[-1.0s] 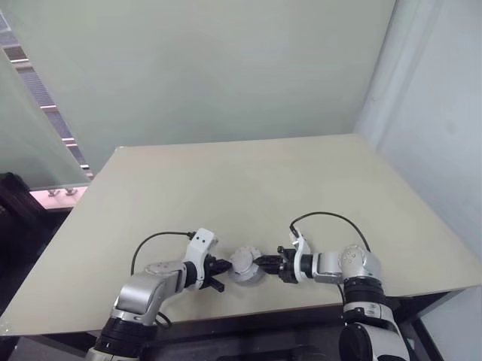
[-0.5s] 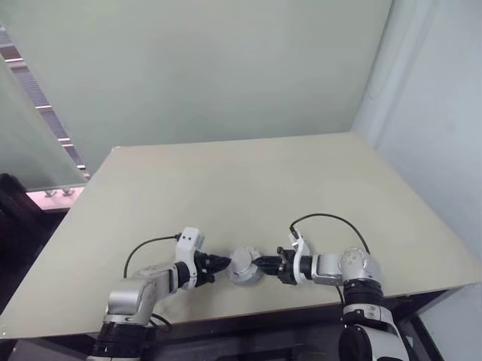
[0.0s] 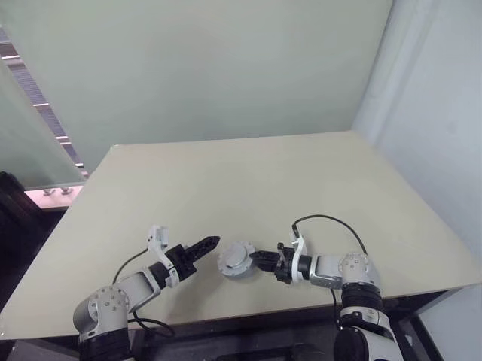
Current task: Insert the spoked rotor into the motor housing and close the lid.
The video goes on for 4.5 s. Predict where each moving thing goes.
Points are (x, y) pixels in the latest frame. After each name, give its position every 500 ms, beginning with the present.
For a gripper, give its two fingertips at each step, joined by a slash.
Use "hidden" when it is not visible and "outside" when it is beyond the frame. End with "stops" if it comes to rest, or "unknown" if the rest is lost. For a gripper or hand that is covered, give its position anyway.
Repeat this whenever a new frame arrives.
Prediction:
gray motor housing with lid: (237, 259) (240, 245) (236, 241) (232, 237) (218, 236) (199, 235) (179, 230) (164, 237) (158, 244) (157, 247)
left gripper: (220, 238)/(218, 241) (223, 233)/(221, 241) (227, 229)/(224, 240) (230, 226)/(227, 239) (220, 225)/(217, 239) (203, 225)/(200, 239) (185, 221)/(181, 235) (170, 225)/(166, 240) (165, 226)/(157, 243) (166, 221)/(153, 241)
right gripper: (249, 256)/(253, 263) (253, 241)/(256, 250) (249, 238)/(252, 246) (245, 234)/(249, 242) (246, 228)/(244, 243) (252, 223)/(239, 243) (251, 228)/(236, 254) (250, 231)/(236, 259) (253, 229)/(238, 256) (258, 225)/(242, 250)

